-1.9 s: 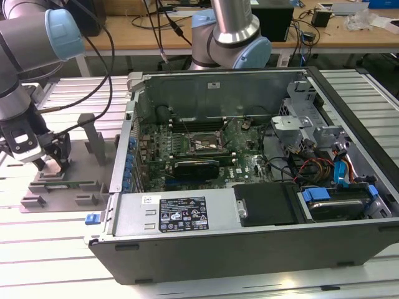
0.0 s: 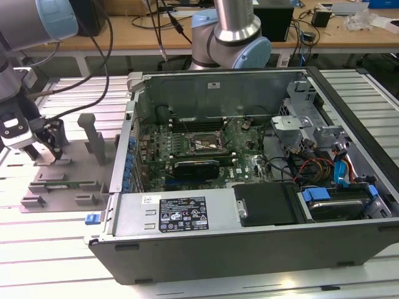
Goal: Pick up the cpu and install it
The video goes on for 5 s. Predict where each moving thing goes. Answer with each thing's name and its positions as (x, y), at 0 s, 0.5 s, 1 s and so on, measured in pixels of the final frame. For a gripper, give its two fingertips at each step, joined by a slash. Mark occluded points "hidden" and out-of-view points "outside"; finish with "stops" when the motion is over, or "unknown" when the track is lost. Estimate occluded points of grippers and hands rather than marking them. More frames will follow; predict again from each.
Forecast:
square silver CPU: (46, 158) (43, 155) (41, 153) (39, 150) (37, 146) (35, 143) (31, 137) (28, 131) (26, 128) (23, 125) (21, 122)
gripper: (57, 155)/(36, 156) (55, 153)/(35, 154) (54, 150)/(33, 151) (52, 147)/(31, 148) (50, 143)/(28, 144) (47, 139)/(25, 140) (45, 135)/(22, 135) (41, 129)/(18, 129) (37, 122)/(14, 122) (36, 119)/(12, 120) (35, 119)/(11, 119)

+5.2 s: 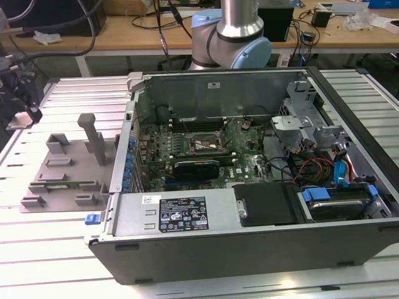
square silver CPU: (21, 121) (16, 115) (13, 111) (10, 105) (6, 100) (5, 96) (3, 93) (1, 89) (6, 88) (14, 88) (21, 88)
gripper: (35, 117)/(11, 118) (31, 111)/(6, 112) (28, 106)/(3, 107) (25, 102)/outside (22, 96)/outside (19, 91)/outside (16, 86)/outside (15, 85)/outside (20, 85)/outside (29, 85)/(2, 86) (38, 85)/(11, 85)

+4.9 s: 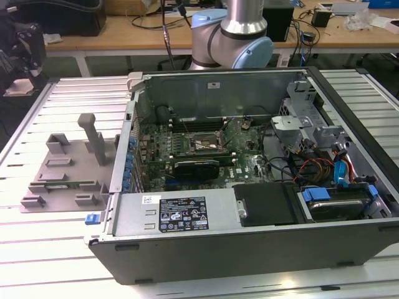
square silver CPU: (19, 88) (28, 87) (37, 87) (46, 87) (55, 86) (63, 86) (71, 85) (81, 85) (93, 84) (108, 83) (118, 83)
gripper: (37, 85)/(10, 85) (44, 85)/(17, 85) (54, 85)/(27, 85) (65, 84)/(38, 85) (73, 84)/(46, 85) (81, 84)/(54, 85) (89, 84)/(62, 85) (97, 84)/(71, 85) (108, 84)/(82, 84) (123, 84)/(97, 84) (136, 83)/(110, 84)

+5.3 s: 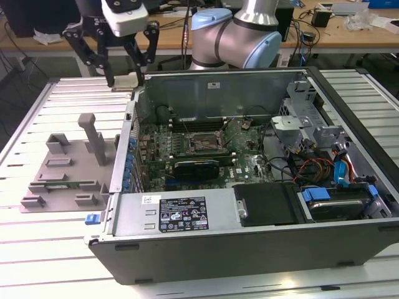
square silver CPU: (125, 83) (137, 82) (145, 82) (155, 82) (166, 81) (176, 81) (182, 81) (185, 82) (186, 85) (187, 90) (189, 94)
gripper: (141, 83)/(115, 84) (152, 83)/(126, 84) (161, 83)/(135, 83) (170, 83)/(145, 83) (179, 83)/(153, 83) (192, 83)/(167, 83) (198, 83)/(173, 83) (199, 84)/(173, 85) (199, 87)/(175, 88) (201, 91)/(176, 92) (202, 96)/(178, 97)

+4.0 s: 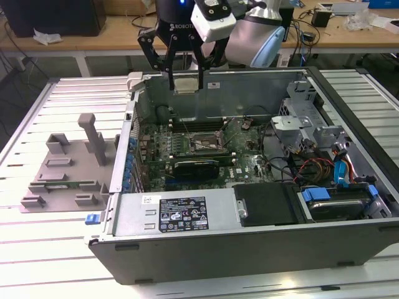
square silver CPU: (186, 85) (187, 90) (189, 94) (190, 99) (191, 102) (192, 104) (193, 107) (194, 109) (195, 111) stops
gripper: (199, 87)/(175, 88) (201, 91)/(176, 92) (202, 96)/(178, 97) (203, 101)/(179, 101) (205, 105)/(182, 105) (206, 106)/(184, 106) (206, 108)/(184, 108) (206, 111)/(184, 111) (206, 113)/(185, 113) stops

